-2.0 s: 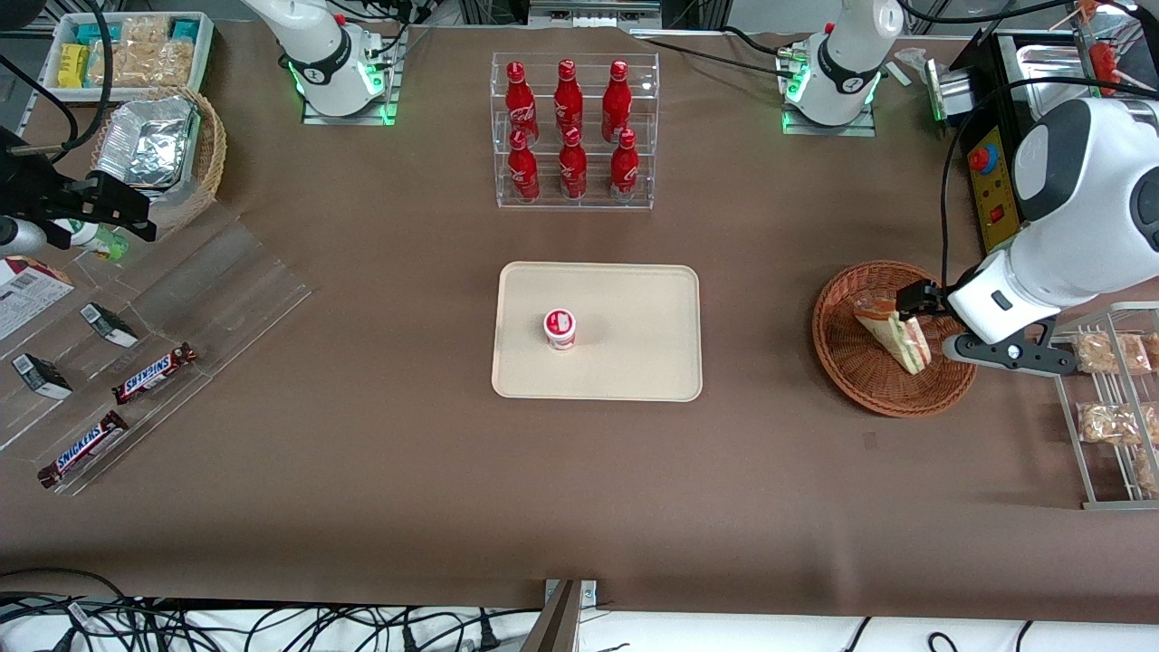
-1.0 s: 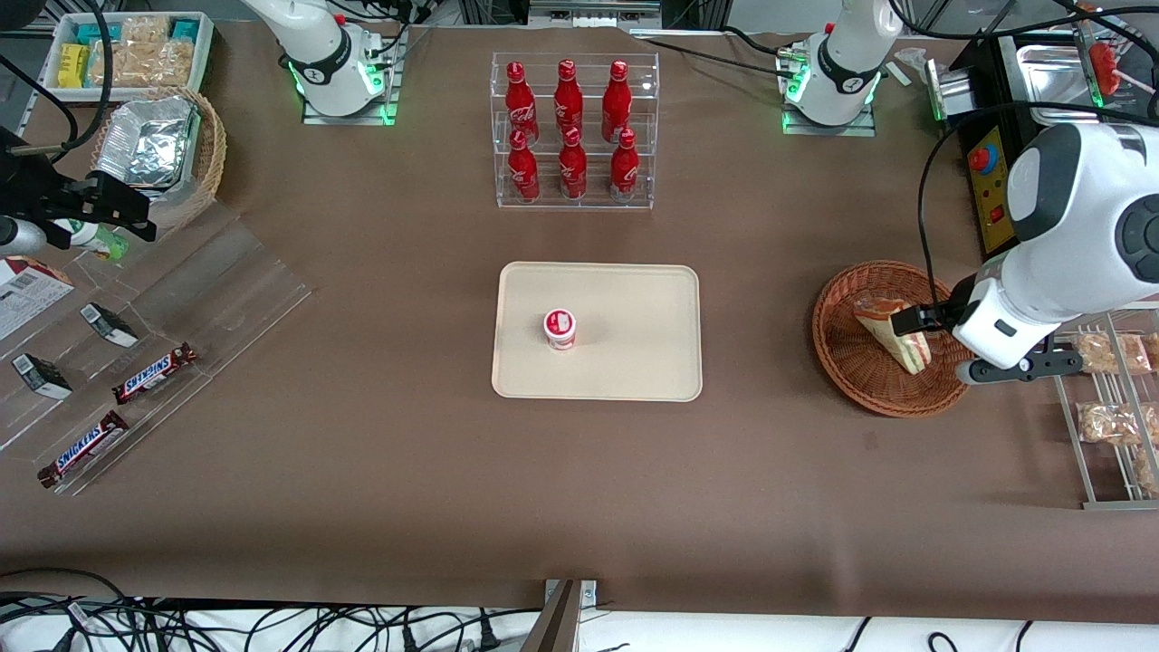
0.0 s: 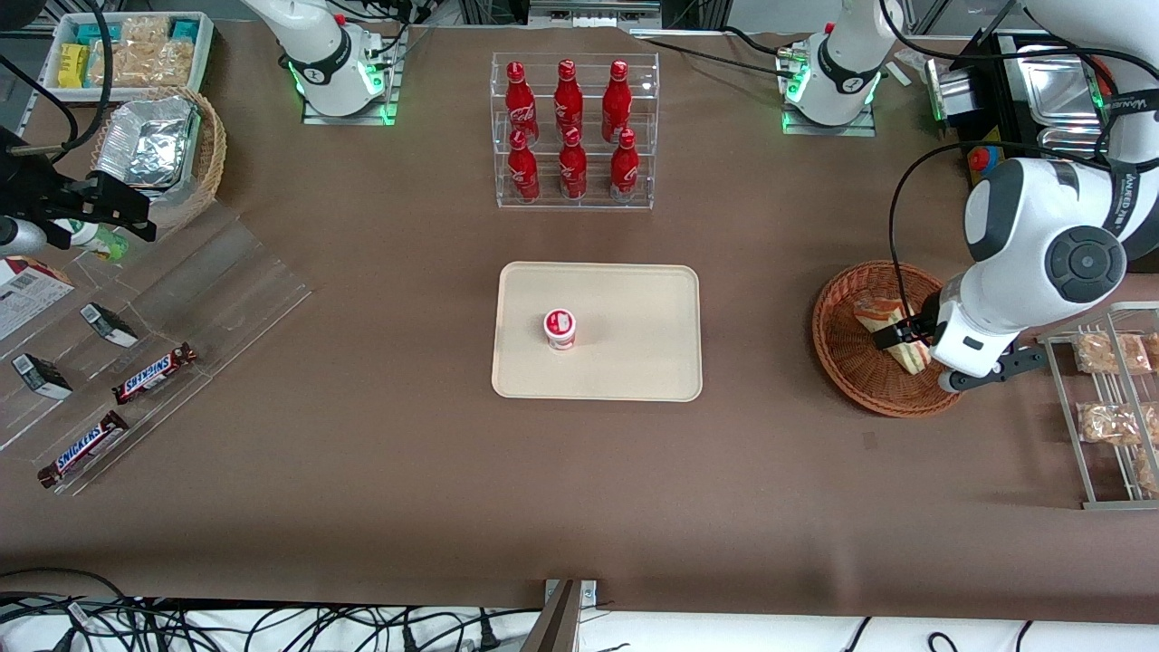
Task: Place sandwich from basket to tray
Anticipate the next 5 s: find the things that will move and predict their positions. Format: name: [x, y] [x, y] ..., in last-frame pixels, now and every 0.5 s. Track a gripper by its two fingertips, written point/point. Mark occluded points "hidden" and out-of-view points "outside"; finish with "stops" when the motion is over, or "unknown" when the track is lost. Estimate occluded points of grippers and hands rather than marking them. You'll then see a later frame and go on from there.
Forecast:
wrapped triangular sandwich: [895, 337] [895, 337] [895, 337] [895, 337] [895, 337] [895, 337] [893, 337] [890, 338] [860, 330] [811, 315] [762, 300]
gripper: [882, 341]/[935, 324] [883, 340]/[931, 319] [903, 343]/[947, 316] [892, 344]/[932, 316] [880, 336]/[918, 309] [882, 335]/[919, 307] [888, 331]/[904, 318] [878, 333]/[894, 322] [884, 323]/[905, 314] [835, 306]/[858, 300] [753, 274]/[777, 272]

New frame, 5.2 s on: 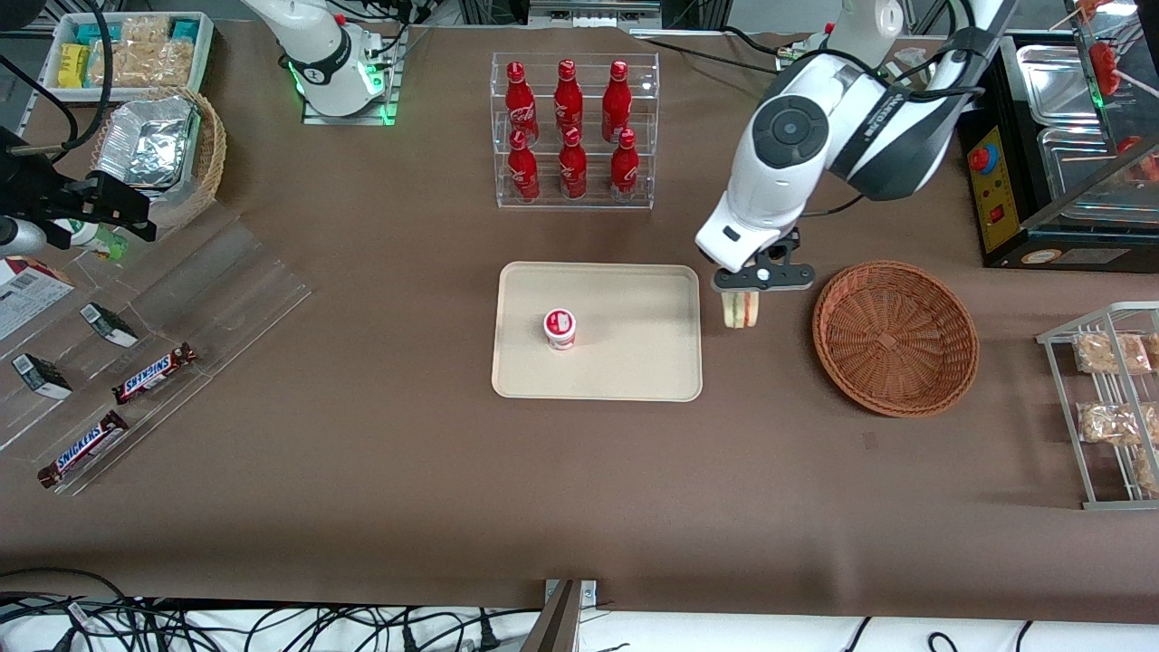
wrapped triangular sandwich: [741, 293] [698, 300] [656, 307] [652, 316] [652, 327] [645, 328] stops
gripper: [727, 265]/[750, 264] [657, 268]/[679, 268] [643, 285]/[663, 284] [641, 294]/[661, 294] [641, 307]/[660, 306] [633, 309]/[651, 308] [628, 310]/[646, 309] [629, 313]/[647, 312] [623, 312]/[654, 311] [609, 307]/[657, 305] [612, 314]/[661, 310]

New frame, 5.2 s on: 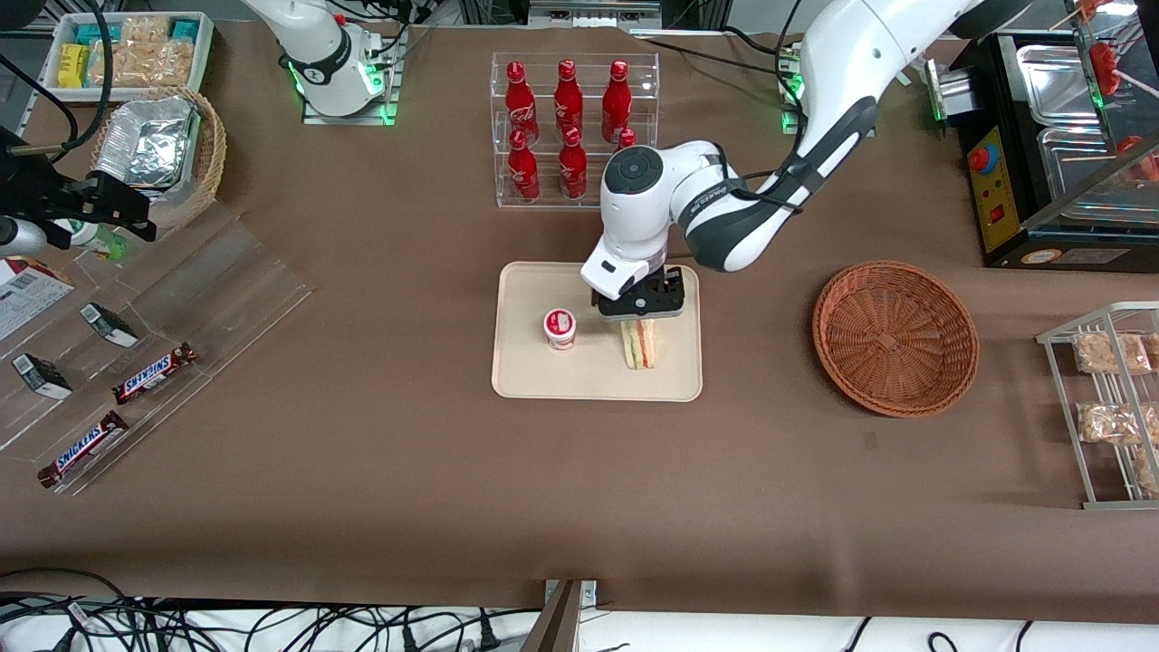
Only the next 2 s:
gripper: [613, 311]/[662, 307] [632, 311]/[687, 302] [702, 336]/[762, 318] [775, 352]/[838, 334] [869, 365]/[937, 357]

